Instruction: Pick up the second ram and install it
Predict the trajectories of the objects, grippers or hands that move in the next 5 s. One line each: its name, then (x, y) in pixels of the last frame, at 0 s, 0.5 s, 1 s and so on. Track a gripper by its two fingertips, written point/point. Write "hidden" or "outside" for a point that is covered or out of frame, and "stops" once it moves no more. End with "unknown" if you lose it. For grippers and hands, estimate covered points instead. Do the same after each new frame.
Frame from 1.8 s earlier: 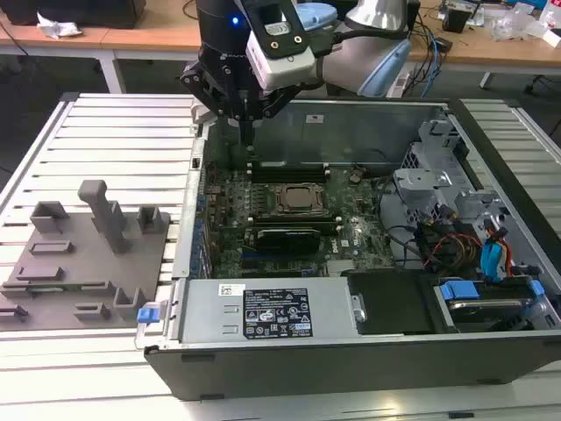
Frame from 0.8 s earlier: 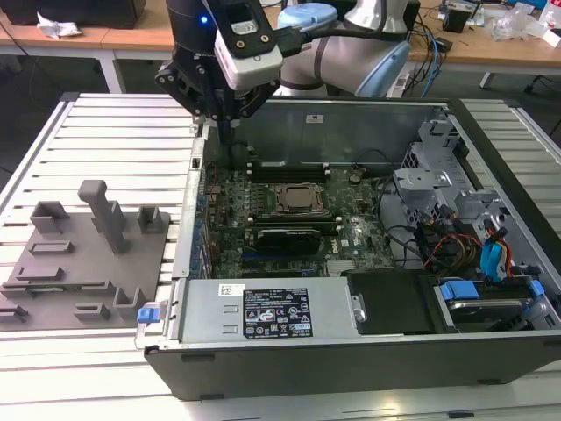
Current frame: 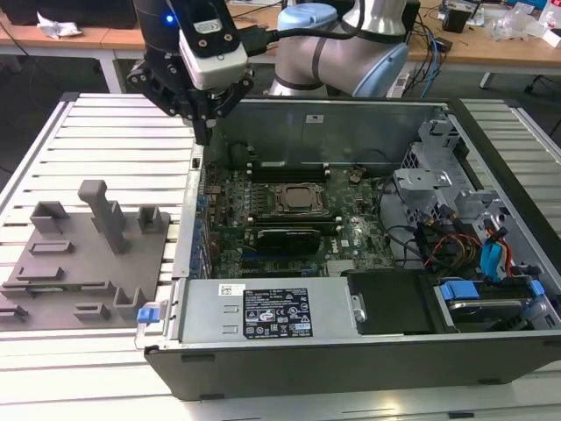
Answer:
gripper: (190, 166)/(190, 166) (172, 167)/(171, 167) (155, 168)/(155, 168) (143, 169)/(143, 169) (130, 170)/(129, 170) (118, 171)/(118, 171) (107, 172)/(106, 172) (93, 173)/(92, 173) (84, 174)/(84, 174) (72, 175)/(71, 175) (62, 176)/(62, 176)

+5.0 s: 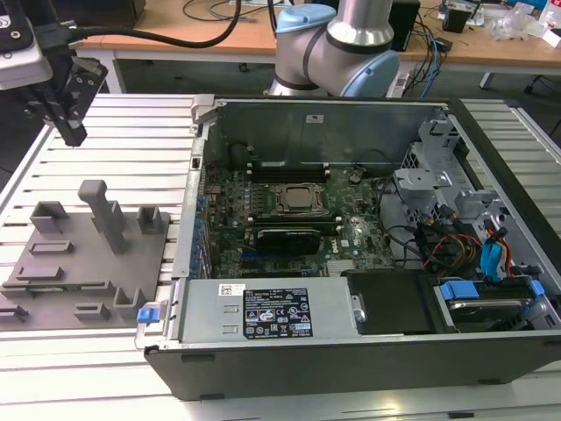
gripper: (62, 176)/(62, 176) (50, 177)/(50, 177) (43, 177)/(43, 177) (36, 178)/(35, 178) (30, 179)/(29, 179) (22, 179)/(22, 179) (14, 180)/(14, 180) (5, 181)/(5, 181) outside outside outside

